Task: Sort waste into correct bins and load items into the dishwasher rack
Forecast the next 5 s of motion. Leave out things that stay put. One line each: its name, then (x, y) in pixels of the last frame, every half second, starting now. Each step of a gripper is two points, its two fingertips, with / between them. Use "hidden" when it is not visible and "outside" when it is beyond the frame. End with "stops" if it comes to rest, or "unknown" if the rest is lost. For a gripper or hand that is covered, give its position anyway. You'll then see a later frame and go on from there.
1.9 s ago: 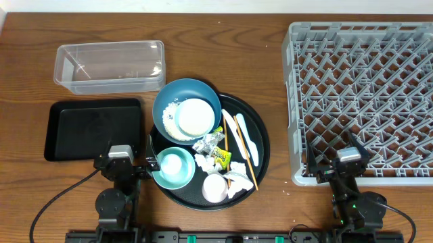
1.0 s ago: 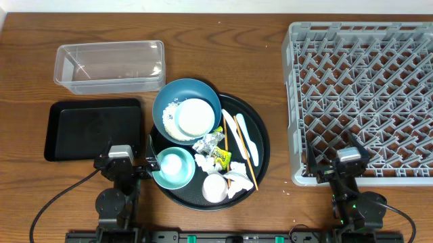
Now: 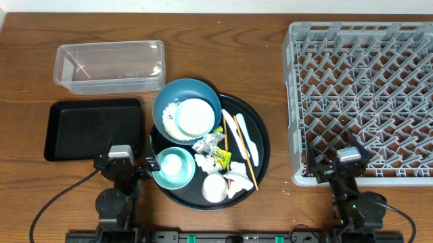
robot's left gripper: (113, 140)/(148, 137) (114, 142)/(148, 137) (124, 132)/(158, 130) (136, 132)/(170, 128) (151, 130)/(182, 126) (186, 148)/(216, 150) (200, 161)/(220, 164) (201, 163)/(211, 165) (204, 159)/(204, 159) (170, 84)/(171, 84) (124, 54)/(126, 53)
robot's right gripper: (308, 141)/(346, 134) (310, 140)/(347, 135) (319, 130)/(357, 129) (322, 119)/(360, 121) (319, 120)/(357, 121) stops

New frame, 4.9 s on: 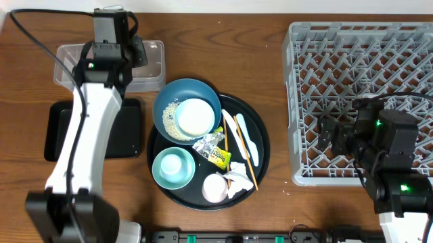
yellow foil wrapper: (212, 148) (212, 148) (212, 148) (212, 148) (212, 148) (215, 148) (211, 135) (154, 81) (120, 72) (106, 74) (106, 74)
robot's left gripper: (124, 48)/(125, 48) (128, 64)/(148, 60) (204, 106)/(225, 109) (210, 129)/(231, 135) (210, 127)/(231, 134) (218, 132)/(222, 133) (217, 122)/(218, 123) (138, 59)/(139, 59) (103, 55)/(127, 47) (164, 87)/(184, 83) (219, 134)/(239, 142)

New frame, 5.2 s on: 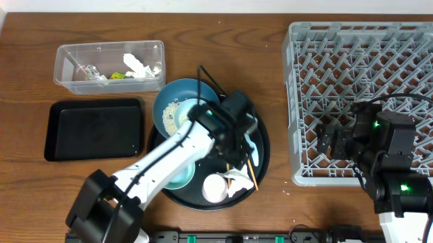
small crumpled white napkin: (138, 67) (138, 67) (138, 67) (138, 67) (138, 67) (138, 67) (138, 69) (138, 78) stops
yellow foil wrapper: (106, 74) (106, 74) (106, 74) hidden hidden hidden hidden hidden hidden (100, 82) (100, 82)
large crumpled white napkin: (238, 179) (238, 179) (239, 178) (203, 137) (166, 95) (130, 54) (133, 76) hidden (130, 88) stops
clear plastic bin: (110, 67) (110, 67) (110, 67) (110, 67) (110, 67) (110, 67) (109, 69) (106, 77) stops
robot's left gripper: (224, 151)/(246, 164) (224, 162)/(245, 178) (233, 174)/(234, 175) (223, 131)/(223, 131) (138, 68)/(139, 67) (123, 60)/(124, 60) (125, 83)/(133, 80) (123, 89)/(135, 85) (106, 103)/(133, 93) (90, 145)/(117, 123) (81, 149)/(106, 124)
robot's right gripper: (318, 126)/(355, 128) (318, 126)/(355, 129) (318, 126)/(355, 129) (318, 126)/(355, 129) (318, 126)/(355, 129) (317, 128)/(354, 131) (317, 128)/(354, 131) (317, 128)/(355, 130) (310, 123)/(345, 119) (240, 149)/(265, 126) (210, 179)/(231, 155)

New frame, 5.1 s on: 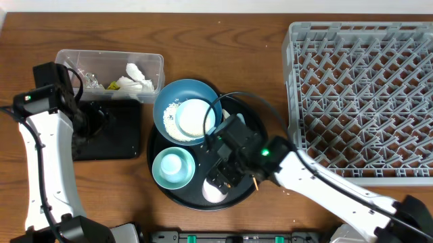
pink cup: (215, 188) hidden (215, 187) (234, 160) (268, 110) (384, 77) (422, 81) (423, 83) (415, 91) hidden hidden
robot's right gripper: (208, 182)/(229, 157) (205, 190)/(226, 165) (206, 191)/(219, 174) (207, 171)/(218, 159) (266, 100)/(282, 94) (397, 62)/(418, 68) outside outside (411, 60)/outside (310, 67)/(342, 67) (208, 132)/(230, 111)

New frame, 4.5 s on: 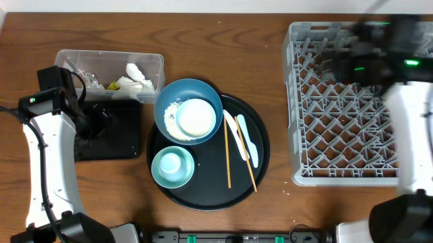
light blue cup: (171, 165) (171, 165) (171, 165) hidden (171, 165) (173, 162) (228, 93) hidden hidden hidden (432, 106)
robot's right gripper: (310, 67)/(342, 67) (208, 132)/(230, 111) (171, 169)/(187, 140) (164, 179)/(177, 150) (167, 170)/(174, 156) (173, 167)/(178, 155) (234, 90)/(246, 79) (391, 57)/(410, 60) outside outside outside

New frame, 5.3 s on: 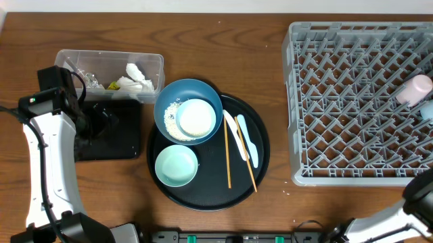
mint green bowl: (177, 166) (177, 166) (177, 166) (177, 166) (177, 166) (182, 170) (214, 128) hidden hidden hidden (402, 41)
wooden chopstick: (246, 154) (246, 154) (246, 154) (246, 154) (246, 154) (247, 152) (247, 146) stops
light blue plastic knife: (248, 141) (248, 141) (248, 141) (248, 141) (248, 141) (248, 139) (247, 133) stops
robot's right gripper: outside (359, 65)/(382, 70) (257, 103)/(277, 94) (203, 148)/(219, 138) (192, 163)/(202, 158) (199, 161)/(199, 161) (229, 120)/(229, 120) (352, 33)/(352, 33) outside outside (426, 36)/(426, 36)

